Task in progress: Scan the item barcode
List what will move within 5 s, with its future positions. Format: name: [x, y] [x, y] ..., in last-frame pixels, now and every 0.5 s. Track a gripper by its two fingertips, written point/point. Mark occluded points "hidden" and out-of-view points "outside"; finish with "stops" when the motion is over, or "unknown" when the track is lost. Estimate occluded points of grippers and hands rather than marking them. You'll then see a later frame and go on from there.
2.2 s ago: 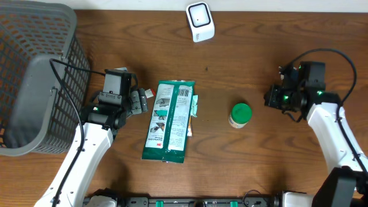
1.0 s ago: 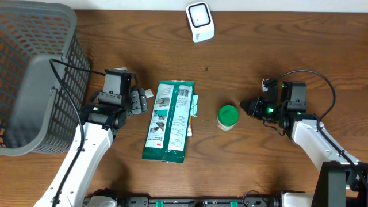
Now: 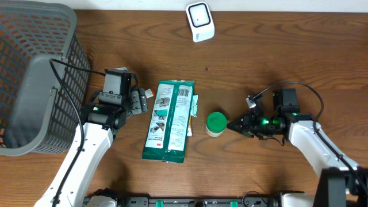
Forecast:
small jar with green lid: [216, 124] [208, 129] [201, 133] [195, 137] [192, 139] [190, 140] [191, 141] [191, 141] [203, 134] [215, 126] [227, 118]
robot's right gripper: [228, 126]/[228, 126] [236, 115]/[236, 115] [224, 119]/[224, 119] [201, 133]/[201, 134] [206, 118]/[225, 114] [187, 138]/[202, 120] [182, 144]/[195, 124] [180, 138]/[195, 116] [181, 147]/[194, 126] [190, 139]/[200, 126] [218, 117]/[234, 114]

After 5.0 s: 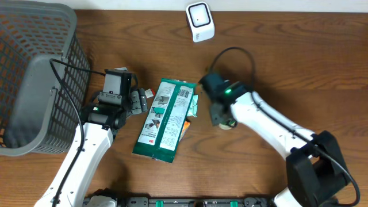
robot's right gripper: [218, 117]/[234, 114] [214, 110]/[241, 113] [220, 117]/[237, 109] [220, 110]/[235, 110] [214, 104]/[237, 109] [217, 113]/[230, 108] [213, 111]/[234, 112] [218, 117]/[232, 115] [213, 113]/[236, 118] [213, 104]/[239, 100] [210, 112]/[233, 103]

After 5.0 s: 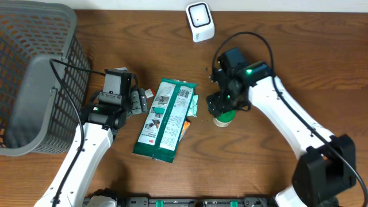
small jar with green lid: [224, 116] [224, 116] [224, 116] [224, 116] [224, 116] [223, 115] [223, 105] [219, 61] [206, 15] [201, 7] [201, 8]
robot's right gripper: [210, 112]/[233, 103] [212, 118]/[233, 109] [214, 120]/[232, 113] [214, 121]/[231, 114] [214, 122]/[232, 116] [215, 120]/[231, 117] [214, 107]/[230, 104] [211, 66]/[230, 61] [189, 12]/[207, 8] [194, 7]/[209, 6] [194, 6]/[209, 4]

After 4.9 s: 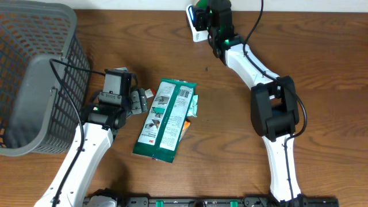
small jar with green lid: [201, 9] [200, 6] hidden hidden [305, 91] [314, 103] [317, 105] stops
robot's left gripper: [114, 101]/[140, 97] [114, 101]/[140, 97] [114, 101]/[140, 96] [114, 101]/[140, 96] [114, 101]/[140, 96] [114, 101]/[140, 96] [114, 101]/[140, 96] [114, 101]/[140, 96] [114, 101]/[140, 96] [114, 101]/[140, 96] [131, 104]/[142, 103]
robot's right gripper: [195, 7]/[209, 6] [194, 2]/[208, 1] [198, 12]/[214, 10] [265, 59]/[285, 57] [297, 88]/[313, 94] [306, 97]/[325, 109] [303, 97]/[327, 113] [267, 77]/[291, 87] [197, 94]/[217, 94] [186, 110]/[197, 110] [182, 118]/[189, 119]

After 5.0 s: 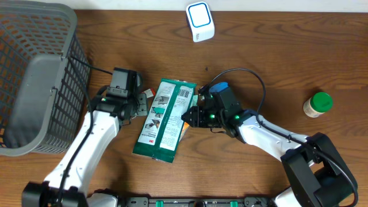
green and white 3M package: [166, 120] [164, 120] [162, 119] [159, 119] [154, 118] [153, 117] [152, 117] [153, 117] [156, 118] [159, 118] [160, 117]
robot's left gripper: [131, 104]/[142, 103] [143, 115]/[150, 114] [143, 114]/[151, 114] [144, 115]/[151, 114] [144, 115]/[151, 114] [145, 113]/[150, 113] [139, 102]/[145, 102] [135, 108]/[139, 108] [142, 112]/[145, 112] [143, 112]/[146, 112] [140, 103]/[144, 103]
robot's right gripper: [182, 118]/[189, 119] [182, 119]/[189, 120] [178, 118]/[183, 118] [175, 117]/[178, 116] [166, 120]/[170, 119] [166, 117]/[171, 118] [165, 121]/[172, 122] [163, 124]/[170, 125] [162, 118]/[169, 119] [161, 122]/[165, 122] [162, 123]/[162, 123]

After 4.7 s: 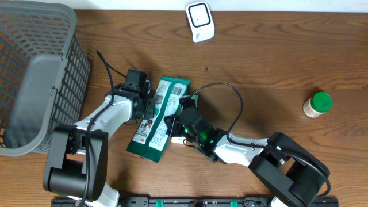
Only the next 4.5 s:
green and white 3M package: [159, 118] [160, 117] [181, 104] [183, 103] [179, 102] [172, 102] [165, 100] [151, 86] [152, 60] hidden
robot's left gripper: [143, 112]/[147, 112] [130, 91]/[137, 90] [132, 95]/[149, 97] [152, 99]/[166, 103] [167, 99]/[174, 104] [168, 100]/[173, 103] [167, 98]/[168, 99] [152, 86]/[153, 86] [162, 49]/[163, 50] [167, 19]/[168, 20]
robot's right gripper: [165, 120]/[165, 120] [164, 117]/[164, 117] [186, 106]/[186, 106] [193, 105]/[193, 105] [191, 102]/[191, 102] [180, 106]/[180, 106] [183, 107]/[184, 98] [202, 108]/[209, 108] [212, 126]/[231, 129] [211, 127]/[233, 130]

